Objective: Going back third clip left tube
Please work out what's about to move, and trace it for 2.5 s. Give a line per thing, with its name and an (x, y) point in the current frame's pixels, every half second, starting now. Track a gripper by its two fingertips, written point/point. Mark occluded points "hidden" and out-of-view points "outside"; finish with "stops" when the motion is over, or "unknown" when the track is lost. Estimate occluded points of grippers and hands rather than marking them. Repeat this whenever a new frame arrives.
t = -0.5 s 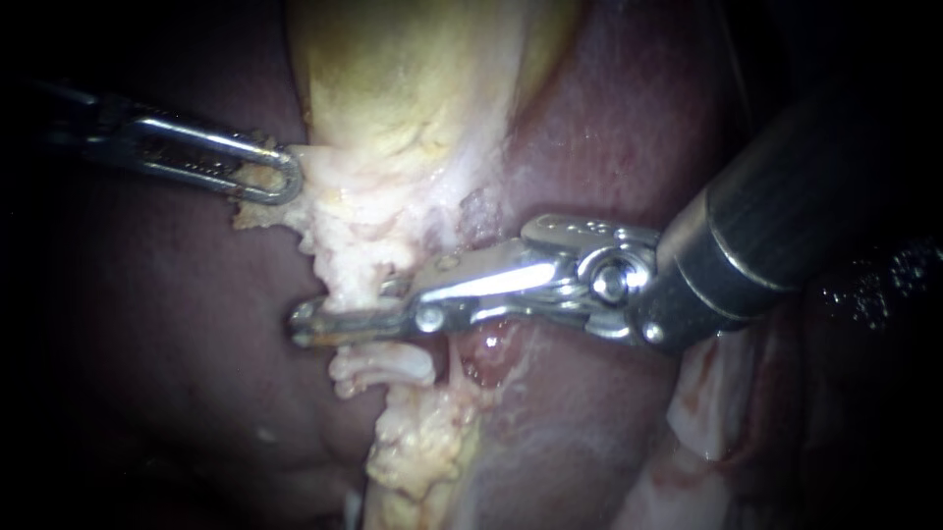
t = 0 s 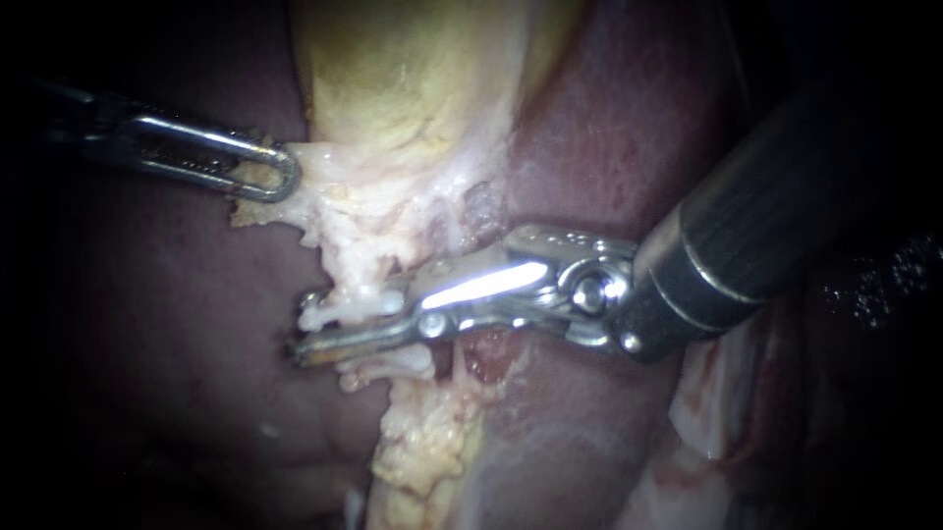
white surgical clip: (351, 308) (365, 281) (375, 276) (374, 286) (380, 288) (406, 292)
left gripper: (298, 178)/(290, 168) (298, 181)/(291, 171) (297, 183)/(291, 172) (295, 183)/(289, 172) (302, 187)/(296, 176) (338, 209)/(332, 196)
right gripper: (305, 311)/(290, 353) (331, 272)/(319, 329) (377, 254)/(369, 324) (462, 261)/(459, 347) (534, 265)/(536, 358) (545, 265)/(547, 356)

